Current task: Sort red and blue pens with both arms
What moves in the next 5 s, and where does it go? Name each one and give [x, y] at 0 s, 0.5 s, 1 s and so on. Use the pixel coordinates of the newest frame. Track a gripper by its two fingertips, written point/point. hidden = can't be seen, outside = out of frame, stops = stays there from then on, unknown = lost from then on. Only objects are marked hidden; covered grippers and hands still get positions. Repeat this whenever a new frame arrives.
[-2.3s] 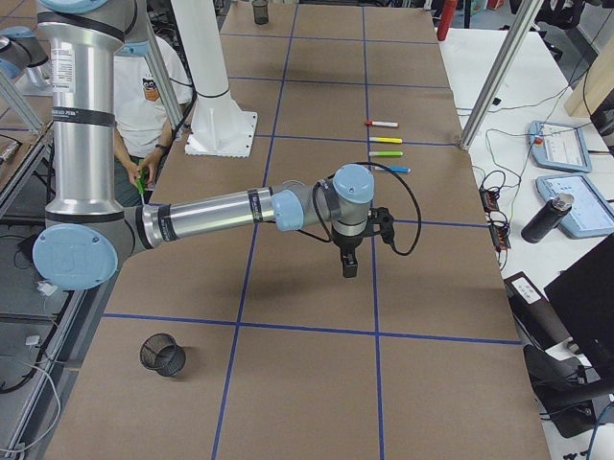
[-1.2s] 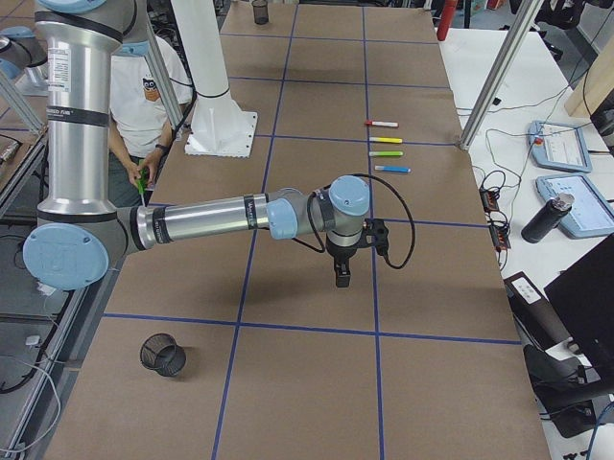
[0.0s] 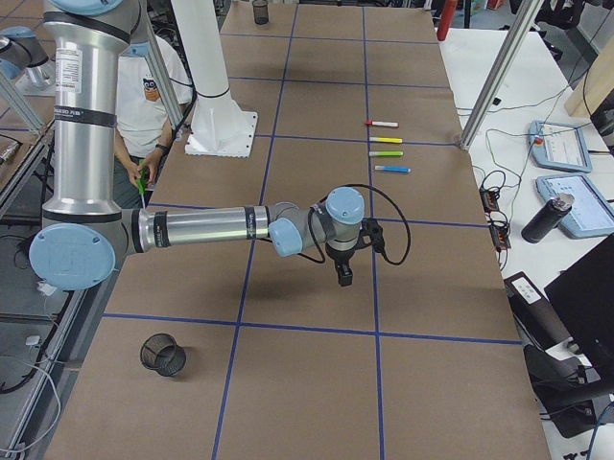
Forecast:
robot's left gripper: [341, 2]/[338, 9] [353, 21]/[349, 27] [361, 47]/[358, 54] [373, 76]/[370, 86] [382, 101]/[379, 111] [390, 111]/[387, 120] [393, 116]/[390, 125] [391, 120]/[389, 127] [389, 123]/[387, 130] stops
robot's right gripper: [334, 254]/[342, 281] [334, 248]/[342, 275] [332, 243]/[342, 270] [333, 243]/[343, 270] [333, 242]/[343, 269] [332, 243]/[341, 270] [330, 245]/[340, 272] stops

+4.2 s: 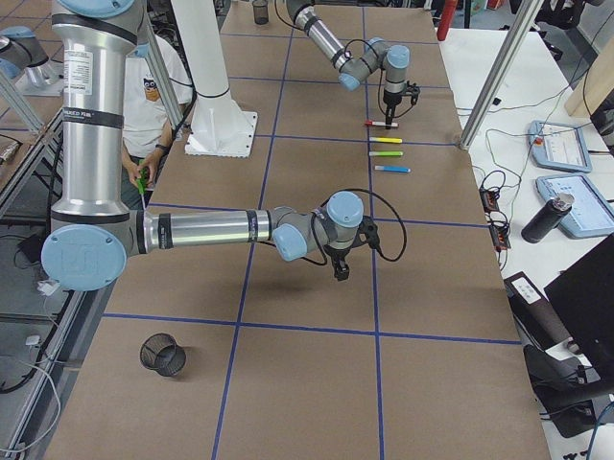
white pen with red cap: [382, 124] [384, 117] [385, 111] [384, 97] [373, 65] [359, 38] [337, 20] [315, 2] hidden hidden hidden
robot's left gripper: [388, 123]/[387, 130] [388, 124]/[387, 130] [392, 122]/[392, 124] [394, 101]/[394, 102] [383, 65]/[383, 67] [367, 39]/[368, 40] [352, 22]/[352, 23] [326, 1]/[326, 2] outside outside outside
robot's right gripper: [329, 248]/[338, 275] [328, 249]/[337, 276] [328, 249]/[337, 275] [331, 248]/[340, 274] [335, 247]/[345, 273] [336, 249]/[346, 275] [338, 250]/[347, 276] [340, 251]/[349, 277] [342, 249]/[352, 275] stops

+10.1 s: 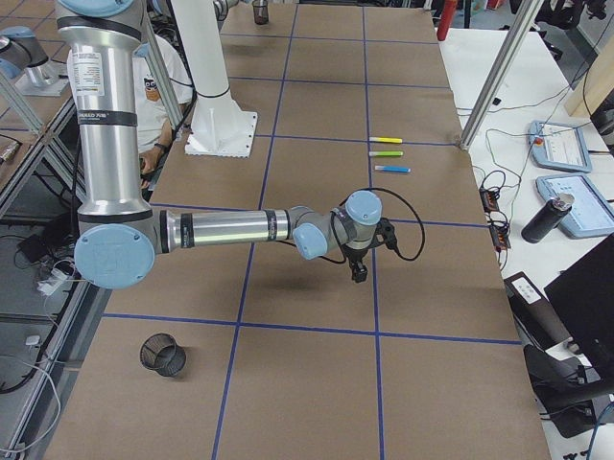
robot's left gripper: outside outside outside outside outside/[347, 0] [360, 5]/[358, 11] stops
robot's right gripper: [345, 252]/[355, 278] [346, 251]/[355, 277] [346, 250]/[356, 276] [349, 247]/[359, 272] [353, 244]/[362, 269] [371, 216]/[376, 240] [387, 179]/[389, 200] [399, 159]/[399, 177] [400, 161]/[400, 177] [401, 165]/[401, 179] [399, 166]/[399, 178]

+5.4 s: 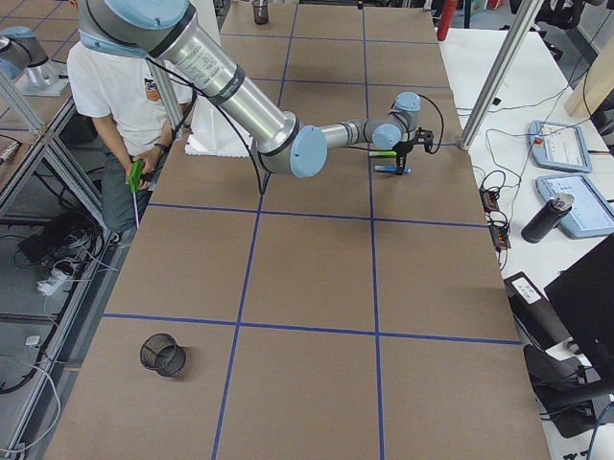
blue pen: [392, 169] [394, 177] [395, 186] [370, 223] [340, 267] [300, 300] [246, 317] [199, 331] [184, 334] [173, 336] [171, 338]
robot's right gripper: [399, 169]/[399, 175] [403, 169]/[402, 172] [405, 183]/[405, 187] [389, 225]/[389, 229] [360, 274]/[359, 279] [315, 305]/[314, 311] [259, 324]/[258, 330] [207, 331]/[205, 338] [186, 333]/[184, 340] [185, 336]/[183, 343] [185, 339]/[182, 346]

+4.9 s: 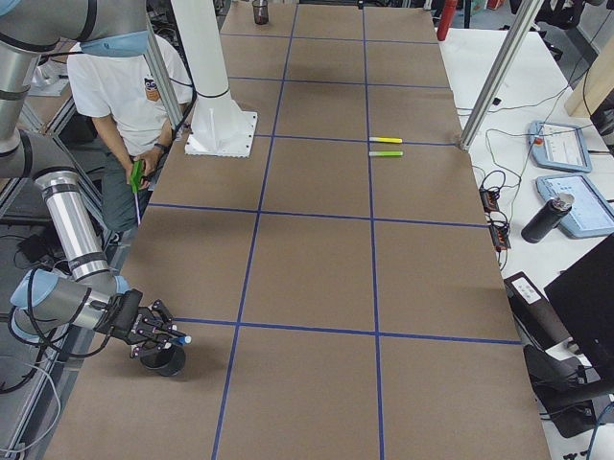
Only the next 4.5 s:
blue pen: [172, 338] [170, 339] [169, 341] [167, 344] [165, 349] [163, 352] hidden hidden hidden [162, 358]
robot's right gripper: [185, 338]/[183, 345] [184, 339]/[181, 346] [183, 341]/[180, 348] [181, 343]/[178, 349] [180, 343]/[177, 350] [181, 334]/[171, 356] [192, 336]/[178, 374] [225, 351]/[216, 393] [294, 333]/[296, 374] [358, 294]/[368, 328]

